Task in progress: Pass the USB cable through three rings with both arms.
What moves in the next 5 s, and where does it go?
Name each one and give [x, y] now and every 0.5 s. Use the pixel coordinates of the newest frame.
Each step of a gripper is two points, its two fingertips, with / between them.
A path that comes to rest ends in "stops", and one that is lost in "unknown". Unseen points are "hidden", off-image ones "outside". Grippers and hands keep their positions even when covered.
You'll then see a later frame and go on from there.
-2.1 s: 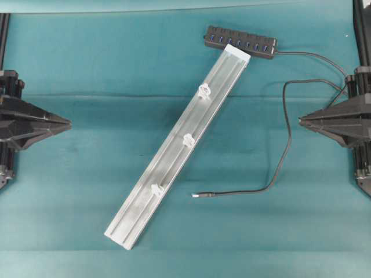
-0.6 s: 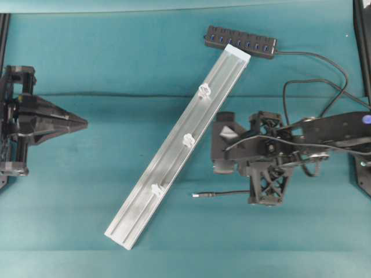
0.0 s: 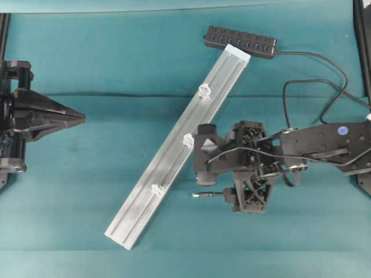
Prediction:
black USB cable: [288, 119] [288, 119] [288, 119] [288, 119] [287, 119] [289, 119] [309, 102] [316, 81] [325, 67] [326, 64] [325, 62]
robot's left gripper: [81, 117]/[81, 117] [79, 115]/[79, 115] [79, 114]/[79, 114] [79, 114]/[79, 114] [78, 114]/[78, 114] [78, 113]/[78, 113] [78, 113]/[78, 113] [70, 109]/[70, 109] [68, 108]/[68, 108] [63, 99]/[63, 99] [70, 97]/[70, 98]
robot's right gripper: [225, 198]/[225, 158] [221, 206]/[220, 170] [220, 215]/[218, 180] [221, 212]/[219, 181] [222, 200]/[221, 192] [222, 199]/[222, 192] [226, 162]/[226, 156] [242, 102]/[241, 96] [265, 55]/[264, 48] [282, 22]/[280, 15] [269, 34]/[266, 29]

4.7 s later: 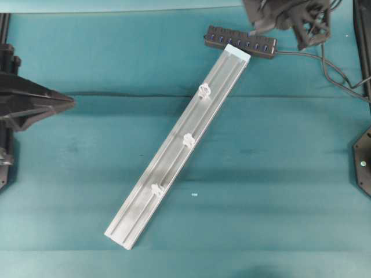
black USB cable: [326, 64] [323, 61] [321, 61] [319, 60] [318, 59] [317, 59] [317, 59] [316, 59] [313, 59] stops
robot's left gripper: [69, 101]/[69, 101] [74, 100]/[74, 100] [77, 101]/[77, 101] [77, 101]/[77, 101] [77, 101]/[77, 101] [73, 98]/[73, 98] [73, 98]/[73, 98] [73, 99]/[73, 99] [86, 104]/[86, 104] [114, 96]/[114, 102] [140, 68]/[154, 99]
robot's right gripper: [279, 28]/[277, 22] [262, 39]/[259, 34] [244, 56]/[240, 51] [238, 66]/[234, 61] [229, 67]/[226, 62] [232, 70]/[229, 65] [231, 70]/[228, 66] [228, 78]/[224, 74] [220, 86]/[217, 81] [217, 88]/[214, 83] [216, 88]/[213, 83]

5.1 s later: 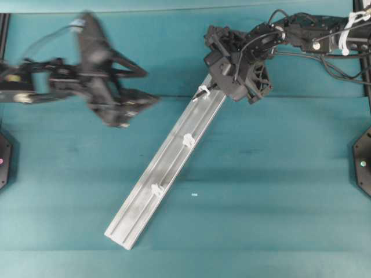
robot's left gripper: [149, 70]/[164, 100] [174, 75]/[190, 103] [189, 80]/[205, 107] [194, 84]/[210, 109] [198, 85]/[215, 108] [204, 91]/[209, 97] [209, 96]/[210, 98] [209, 95]/[210, 97] [206, 97]/[208, 99] [200, 98]/[202, 99] [197, 114]/[199, 116]
robot's right gripper: [216, 87]/[212, 83] [217, 85]/[213, 81] [217, 88]/[213, 83] [217, 88]/[213, 83] [216, 87]/[213, 83] [216, 87]/[213, 83] [216, 88]/[213, 83] [215, 85]/[212, 81] [222, 93]/[204, 67] [226, 91]/[209, 63] [222, 94]/[206, 66]

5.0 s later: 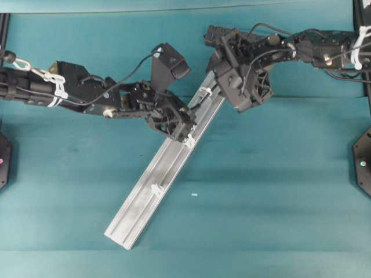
black USB cable: [305, 59] [300, 59] [300, 59] [299, 59] [299, 59] [298, 59] [298, 60] [298, 61] [297, 61] [296, 62] [295, 63]
robot's left gripper: [197, 114]/[199, 116] [197, 120]/[199, 121] [197, 120]/[199, 122] [197, 120]/[198, 121] [195, 118]/[198, 120] [182, 109]/[204, 129] [157, 107]/[175, 130] [138, 124]/[152, 150] stops
robot's right gripper: [222, 94]/[206, 66] [216, 108]/[199, 80] [210, 109]/[198, 91] [202, 106]/[197, 98] [200, 104]/[197, 99] [201, 104]/[197, 99] [207, 110]/[203, 105] [212, 112]/[208, 108] [210, 116]/[206, 112] [205, 119]/[201, 115] [203, 125]/[199, 121]

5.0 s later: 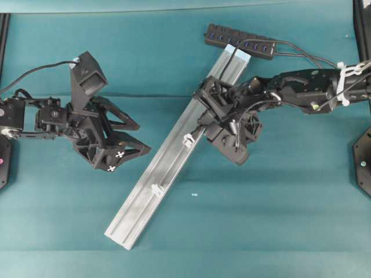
black USB cable: [295, 63] [291, 65] [289, 66] [289, 66] [289, 66] [289, 66] [289, 66] [289, 66] [289, 66] [288, 67] [283, 70]
robot's left gripper: [139, 123]/[152, 149] [139, 124]/[153, 149] [153, 129]/[169, 153] [179, 131]/[195, 152] [181, 134]/[198, 154] [176, 136]/[193, 156] [181, 135]/[197, 153] [188, 145]/[190, 148] [189, 146]/[191, 149] [182, 154]/[184, 156] [177, 162]/[179, 164]
robot's right gripper: [203, 125]/[199, 121] [198, 131]/[193, 127] [194, 134]/[190, 130] [193, 133]/[189, 129] [193, 133]/[189, 129] [193, 133]/[189, 129] [193, 133]/[188, 129] [193, 133]/[189, 129] [197, 138]/[183, 123] [205, 142]/[186, 117] [201, 147]/[182, 121]

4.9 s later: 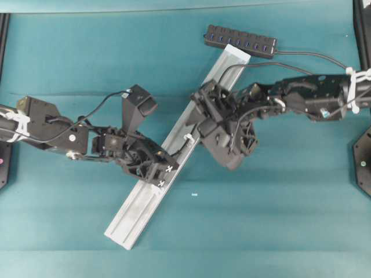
black USB cable: [283, 70] [282, 71] [282, 71] [281, 72] [280, 72] [279, 73] [277, 76] [276, 77] [276, 77] [274, 79] [272, 84]
robot's left gripper: [178, 161]/[180, 163] [176, 163]/[178, 166] [176, 165]/[178, 167] [176, 165]/[178, 168] [172, 163]/[174, 165] [162, 152]/[180, 171] [122, 168]/[131, 191] [108, 181]/[116, 207] [108, 181]/[117, 207] [110, 181]/[119, 208] [112, 182]/[122, 209]
robot's right gripper: [203, 145]/[184, 119] [194, 156]/[176, 132] [187, 156]/[171, 137] [184, 153]/[180, 149] [181, 152]/[177, 149] [181, 152]/[178, 150] [181, 164]/[177, 161] [178, 165]/[174, 162] [177, 165]/[173, 163] [174, 167]/[170, 165] [166, 175]/[162, 172]

